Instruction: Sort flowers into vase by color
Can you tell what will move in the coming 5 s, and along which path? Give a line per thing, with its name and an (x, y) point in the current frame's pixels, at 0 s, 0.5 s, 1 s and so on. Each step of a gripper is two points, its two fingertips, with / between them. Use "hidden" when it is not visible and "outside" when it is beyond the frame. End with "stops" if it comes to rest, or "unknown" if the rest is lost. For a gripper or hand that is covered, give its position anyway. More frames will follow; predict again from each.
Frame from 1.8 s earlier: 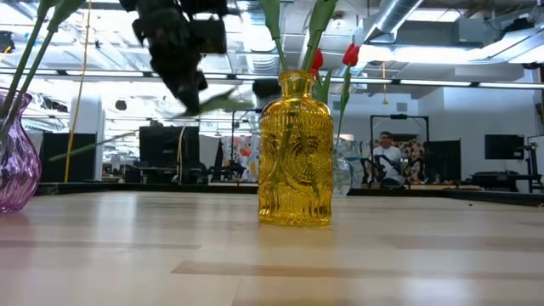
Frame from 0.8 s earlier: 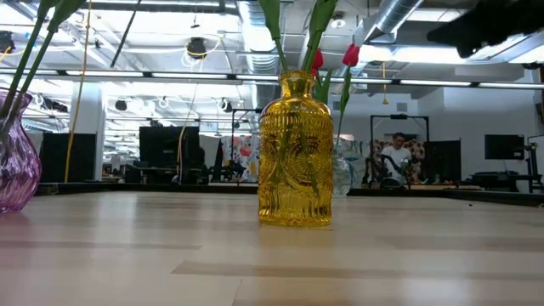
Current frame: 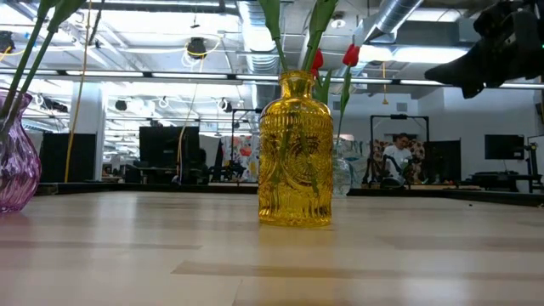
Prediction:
tulip with green stem and leaves: (97, 20) (74, 22) (51, 23) (36, 29) (33, 41) (31, 53) (24, 65) (26, 70) (30, 72) (26, 76) (31, 80)
robot's right gripper: (426, 77)/(425, 78) (429, 82)/(429, 83) (430, 87)/(430, 88) stops

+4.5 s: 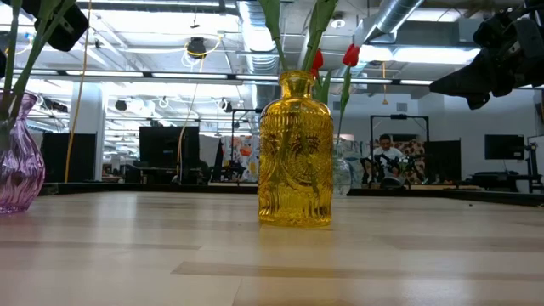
robot's left gripper: outside outside outside outside (114, 2)/(114, 1) (123, 14)/(123, 14) (135, 37)/(135, 37) (141, 45)/(141, 45) (156, 49)/(156, 49) (159, 74)/(159, 74) (149, 79)/(149, 79)

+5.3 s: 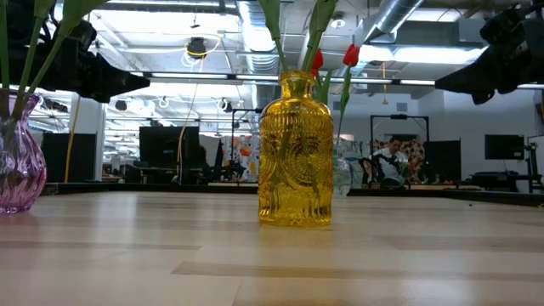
robot's right gripper: (436, 87)/(436, 87) (433, 95)/(433, 96) (425, 107)/(425, 107) (424, 112)/(424, 113) (417, 92)/(416, 93) stops

